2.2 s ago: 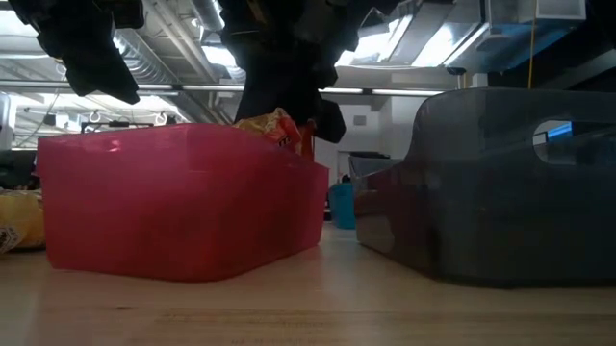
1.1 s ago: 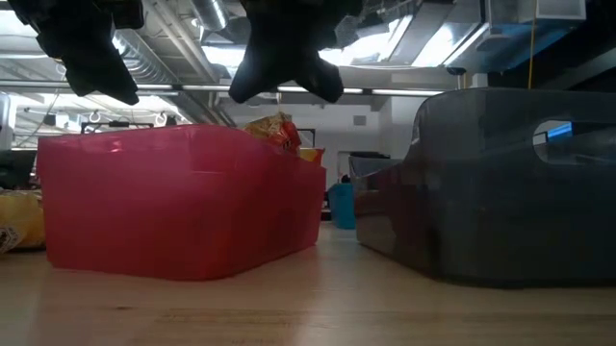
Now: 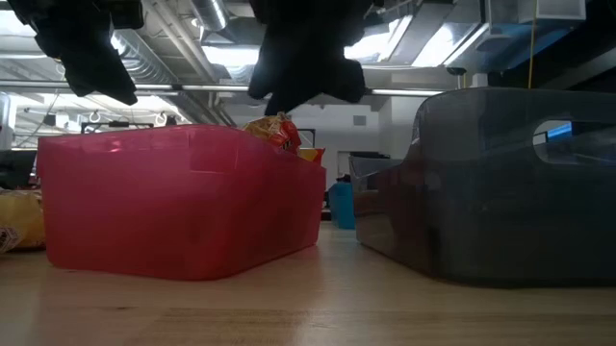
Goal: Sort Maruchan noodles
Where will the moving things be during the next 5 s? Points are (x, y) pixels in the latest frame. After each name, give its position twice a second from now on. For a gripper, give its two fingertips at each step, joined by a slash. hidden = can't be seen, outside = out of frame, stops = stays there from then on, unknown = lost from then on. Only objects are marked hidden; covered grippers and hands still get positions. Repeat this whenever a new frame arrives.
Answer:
red and yellow beef ramen packet: (252, 159) (248, 164) (241, 169) (227, 170) (219, 139) (216, 107) (206, 111) (193, 123) stops
robot's left gripper: (134, 101)/(132, 92) (134, 101)/(131, 92) (133, 101)/(131, 92) (133, 101)/(131, 92) (133, 101)/(130, 93) (133, 101)/(131, 92) (133, 101)/(131, 92) (117, 99)/(112, 88) (147, 100)/(141, 88) (165, 116)/(161, 106) (150, 96)/(140, 79)
robot's right gripper: (260, 107)/(274, 124) (253, 137)/(273, 157) (251, 148)/(255, 152) (246, 144)/(246, 144) (237, 94)/(237, 94) (249, 56)/(249, 56) (240, 62)/(240, 62) (232, 79)/(232, 79) (232, 79)/(232, 79) (231, 79)/(231, 79) (239, 87)/(239, 87)

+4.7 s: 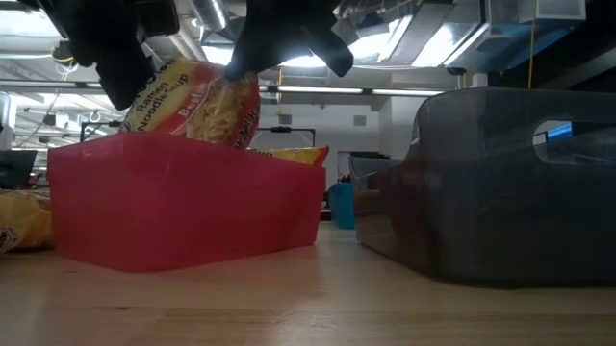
red and yellow beef ramen packet: (192, 118) (194, 119) (195, 119) (185, 105) (177, 88) (189, 96) (195, 109) (201, 122) (205, 129) (205, 123) (205, 117)
robot's left gripper: (164, 107)/(158, 94) (162, 94)/(154, 78) (172, 96)/(167, 83) (180, 87)/(180, 87) (209, 35)/(209, 35) (217, 58)/(217, 58) (219, 69)/(219, 69) (217, 80)/(217, 80) (201, 96)/(201, 96) (210, 76)/(210, 76) (216, 71)/(216, 71)
robot's right gripper: (232, 80)/(232, 80) (238, 86)/(238, 86) (231, 78)/(231, 78) (233, 81)/(233, 81) (231, 77)/(232, 78) (233, 74)/(244, 85) (243, 60)/(256, 75) (240, 47)/(253, 65) (241, 46)/(254, 65) (255, 67)/(268, 84) (223, 99)/(238, 116)

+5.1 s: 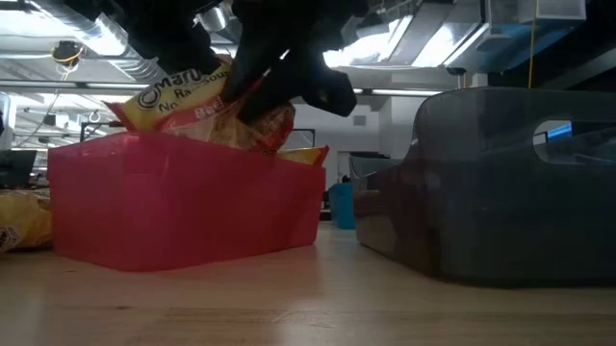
red and yellow beef ramen packet: (205, 115) (223, 115) (227, 121) (212, 136) (212, 135) (212, 135) (213, 136) (216, 138) (214, 137) (209, 133) (218, 131)
robot's left gripper: (217, 71)/(217, 71) (228, 70)/(228, 70) (229, 74)/(226, 69) (225, 66)/(219, 55) (126, 78)/(115, 64) (136, 117)/(127, 107) (141, 125)/(133, 116) (147, 145)/(140, 139) (154, 135)/(153, 135) (188, 94)/(188, 94) (201, 88)/(201, 88)
robot's right gripper: (225, 100)/(240, 117) (232, 105)/(234, 108) (226, 109)/(234, 118) (225, 101)/(235, 114) (205, 69)/(215, 81) (216, 85)/(225, 95) (214, 83)/(222, 94) (220, 89)/(228, 99) (230, 100)/(230, 100) (231, 99)/(231, 99) (230, 95)/(230, 95)

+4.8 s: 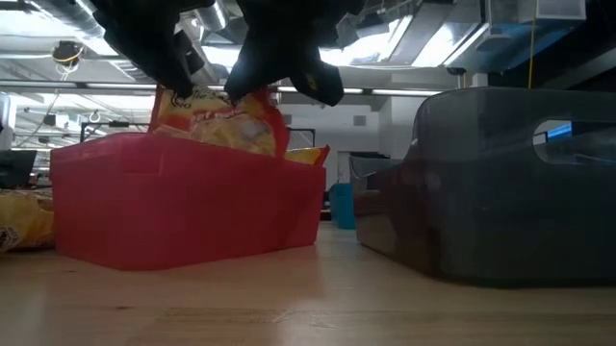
red and yellow beef ramen packet: (218, 130) (220, 134) (212, 141) (176, 154) stops
robot's left gripper: (192, 96)/(192, 96) (200, 91)/(200, 91) (204, 98)/(201, 95) (210, 100)/(206, 97) (199, 86)/(198, 84) (142, 87)/(139, 85) (157, 100)/(158, 98) (155, 141)/(160, 141) (139, 161)/(148, 159) (114, 192)/(128, 191) (113, 206)/(128, 203)
robot's right gripper: (230, 95)/(230, 95) (230, 95)/(230, 95) (226, 125)/(226, 125) (232, 149)/(232, 149) (236, 65)/(236, 65) (361, 45)/(361, 45) (378, 103)/(378, 103) (352, 114)/(353, 115) (344, 109)/(355, 121) stops

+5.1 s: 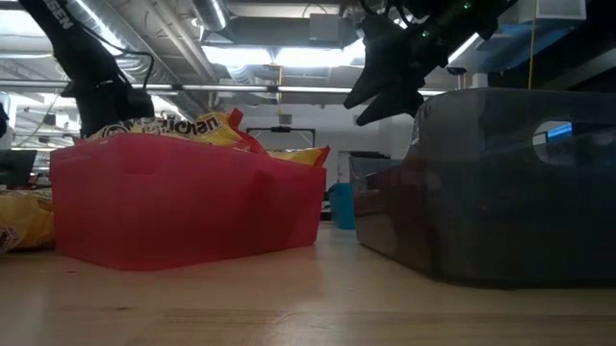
red and yellow beef ramen packet: (176, 153) (176, 153) (176, 153) (176, 153) (176, 153) (176, 153) (176, 153) (176, 156) (176, 162) stops
red and yellow beef ramen packet: hidden hidden hidden hidden (176, 86) (180, 39) (162, 42) (157, 78) (163, 117) (174, 130) (180, 133)
robot's left gripper: (119, 208)/(133, 204) (122, 208)/(128, 206) (140, 193)/(140, 193) (167, 134)/(167, 134) (171, 60)/(171, 60) outside outside (140, 3)/(140, 3) (126, 129)/(126, 129) (120, 144)/(120, 144) (137, 132)/(131, 122)
robot's right gripper: (344, 107)/(356, 123) (344, 105)/(355, 123) (344, 105)/(355, 123) (348, 109)/(359, 126) (351, 116)/(364, 131) (356, 122)/(371, 136) stops

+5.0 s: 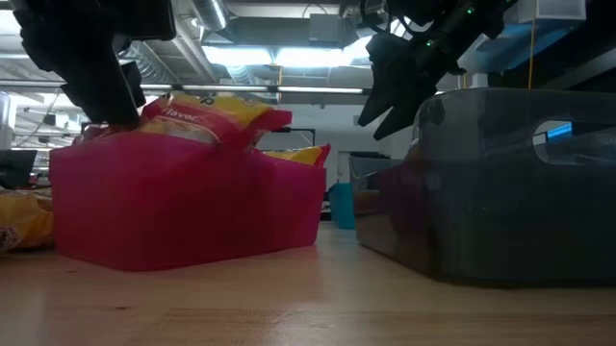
pink plastic bin: (187, 201) (187, 201) (187, 201) (187, 201) (211, 202) (210, 202) (201, 202) stops
red and yellow beef ramen packet: (176, 165) (176, 165) (176, 165) (178, 168) (210, 178) (210, 179) (200, 177) stops
red and yellow beef ramen packet: (180, 133) (178, 131) (177, 131) (170, 133) (200, 139) (211, 141) stops
yellow ramen packet with red edge: (275, 180) (275, 180) (275, 180) (275, 180) (288, 180) (286, 180) (278, 180) stops
robot's left gripper: (137, 132)/(131, 122) (145, 102)/(139, 88) (110, 77)/(98, 54) (106, 155)/(100, 147) (155, 191)/(155, 191) (188, 96)/(188, 95) (189, 110)/(190, 109) (219, 146)/(224, 144) (215, 190)/(221, 186) (208, 199)/(215, 196) (213, 211)/(221, 207)

